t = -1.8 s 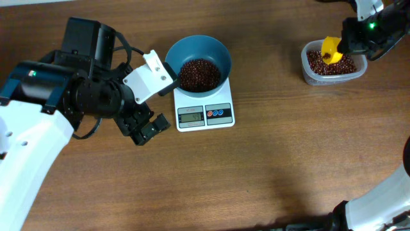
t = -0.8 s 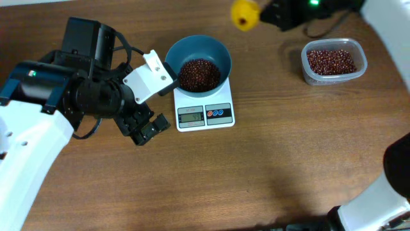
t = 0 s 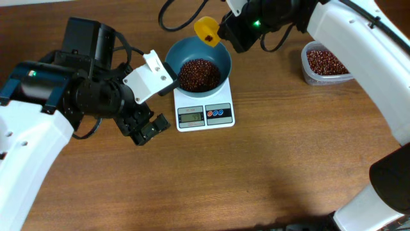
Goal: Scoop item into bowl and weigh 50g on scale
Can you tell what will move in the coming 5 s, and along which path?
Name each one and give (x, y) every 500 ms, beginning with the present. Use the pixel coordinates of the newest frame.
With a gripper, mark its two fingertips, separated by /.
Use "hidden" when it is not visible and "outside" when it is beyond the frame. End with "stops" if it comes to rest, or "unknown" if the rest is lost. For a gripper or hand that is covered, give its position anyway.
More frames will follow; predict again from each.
yellow measuring scoop: (212, 31) (211, 30) (209, 30) (204, 32) hidden (360, 89) (320, 107) (319, 126) (319, 128) (321, 135) (322, 137)
robot's right gripper: (220, 33)/(221, 33) (220, 31)/(220, 31) (217, 34)/(217, 34) (210, 35)/(210, 35) outside (363, 89)/(363, 89) (322, 107)/(322, 107) (317, 118)/(328, 130) (315, 117)/(341, 143) (349, 97)/(379, 129) (361, 51)/(396, 83)

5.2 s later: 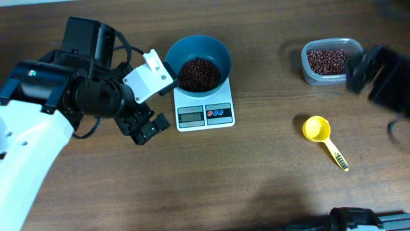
robot's left gripper: (145, 90)/(168, 125) (145, 90)/(168, 125) (145, 90)/(168, 125) (145, 90)/(168, 125) (145, 90)/(168, 125) (146, 91)/(168, 125) (92, 115)/(133, 142) (46, 160)/(104, 165) (35, 178)/(97, 181) (50, 137)/(106, 139) (69, 127)/(117, 128)
robot's right gripper: (348, 60)/(390, 80) (318, 114)/(361, 110) (298, 111)/(339, 104) (295, 111)/(337, 103) (298, 110)/(340, 102) stops

